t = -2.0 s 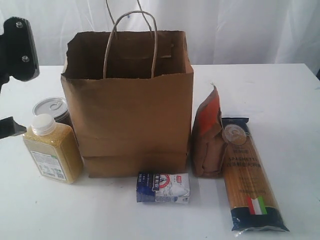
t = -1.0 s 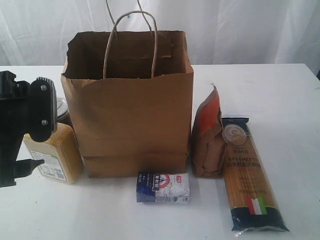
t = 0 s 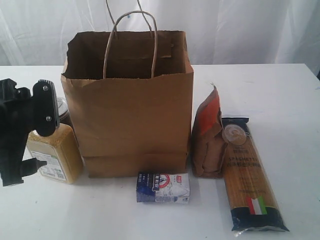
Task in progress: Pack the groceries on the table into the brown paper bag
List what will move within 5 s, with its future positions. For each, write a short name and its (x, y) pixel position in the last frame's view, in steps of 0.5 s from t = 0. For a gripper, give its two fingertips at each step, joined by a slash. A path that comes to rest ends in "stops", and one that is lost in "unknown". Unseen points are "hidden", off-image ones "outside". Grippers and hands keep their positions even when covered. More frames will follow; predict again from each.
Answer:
yellow grain bottle with white cap: (53, 149) (53, 149) (54, 149) (54, 148) (52, 146) (50, 145) (46, 147) (32, 162) (36, 177) (38, 184) (38, 184)
robot's left gripper: (35, 111)/(47, 161) (34, 99)/(53, 146) (23, 108)/(59, 142) (2, 111)/(51, 124) (10, 115)/(59, 115) (26, 116)/(52, 115) (20, 120)/(47, 119) (4, 132)/(33, 131) (12, 145)/(41, 146) (12, 149)/(40, 151) (7, 140)/(40, 146)
robot's right gripper: outside outside outside outside outside outside (319, 176)/(319, 176) (319, 175)/(319, 175) (319, 175)/(319, 175) (318, 177)/(318, 177) (317, 180)/(317, 180)

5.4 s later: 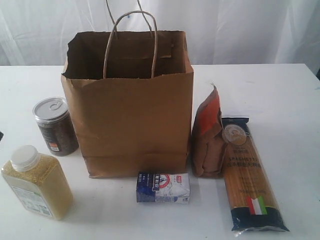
yellow grain bottle with white cap: (38, 184) (38, 184) (38, 184) (38, 184) (38, 184) (37, 183) (36, 181) (35, 180) (33, 180) (31, 181) (30, 181)
robot's right gripper: (317, 183)/(317, 183) (319, 204)/(319, 204) (183, 191)/(197, 153) (84, 230)/(102, 191) (50, 216)/(75, 175) (34, 199)/(59, 162) (37, 197)/(61, 160) (32, 190)/(54, 152) (23, 187)/(41, 149) (25, 173)/(35, 133) (26, 177)/(35, 137)

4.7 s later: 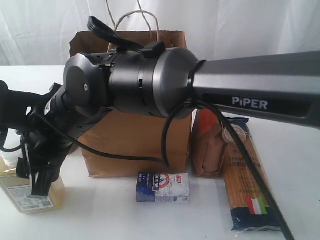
yellow grain bottle with white cap: (30, 181) (30, 181) (30, 181) (30, 181) (30, 181) (30, 181) (30, 183) (31, 184) (34, 190) (24, 130) (34, 64)
robot's right gripper: (25, 175)/(34, 135) (26, 177)/(35, 136) (21, 174)/(34, 134) (22, 176)/(36, 137) (27, 176)/(37, 139) (35, 187)/(42, 152) (21, 194)/(28, 160) (19, 192)/(26, 161) (23, 197)/(34, 165) outside/(9, 114) outside/(32, 4)

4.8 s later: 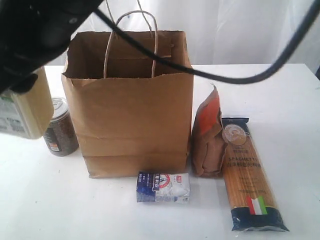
yellow grain bottle with white cap: (18, 94) (58, 19) (127, 5) (152, 21) (147, 57) (135, 66) (120, 69) (110, 70) (118, 66) (125, 63) (130, 64)
robot's right gripper: outside/(8, 46) outside outside (117, 17)/outside (125, 54)/(152, 41) (122, 51)/(148, 41) (96, 59)/(122, 48) (93, 55)/(119, 44) (115, 56)/(139, 41) (110, 56)/(132, 40) (106, 68)/(128, 50)

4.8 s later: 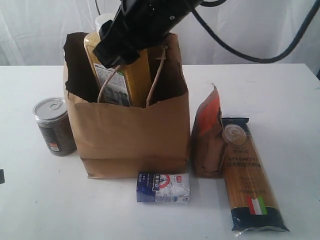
yellow grain bottle with white cap: (119, 67) (147, 58) (153, 55) (134, 103) hidden hidden hidden hidden hidden hidden hidden
brown paper bag: (127, 107) (130, 106) (131, 106) (142, 106) stops
blue and white carton: (163, 188) (163, 188) (163, 188) (162, 197) stops
robot's left gripper: outside outside outside outside outside outside outside/(7, 167) outside/(32, 121) (8, 99)/(61, 96) (17, 96)/(70, 96) (27, 100)/(78, 105)
robot's right gripper: (103, 62)/(125, 44) (127, 50)/(152, 38) (134, 48)/(161, 36) (131, 32)/(161, 20) (139, 20)/(168, 8) (182, 13)/outside (265, 75)/(301, 53) (310, 108)/outside outside outside outside

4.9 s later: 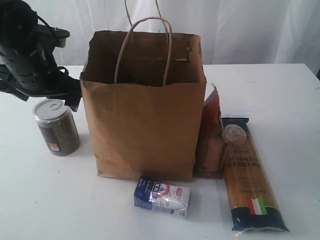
dark can with silver lid: (56, 127) (56, 127) (56, 127) (56, 127) (56, 127) (55, 110) (37, 59) (62, 0) (107, 8) (119, 35) (139, 59)
robot's left gripper: (27, 99)/(78, 104) (23, 106)/(72, 106) (31, 113)/(77, 113) (34, 118)/(79, 118) (33, 120)/(76, 120) (34, 112)/(72, 112) (3, 49)/(48, 52) outside outside (94, 25)/(128, 16) (112, 41)/(143, 35)

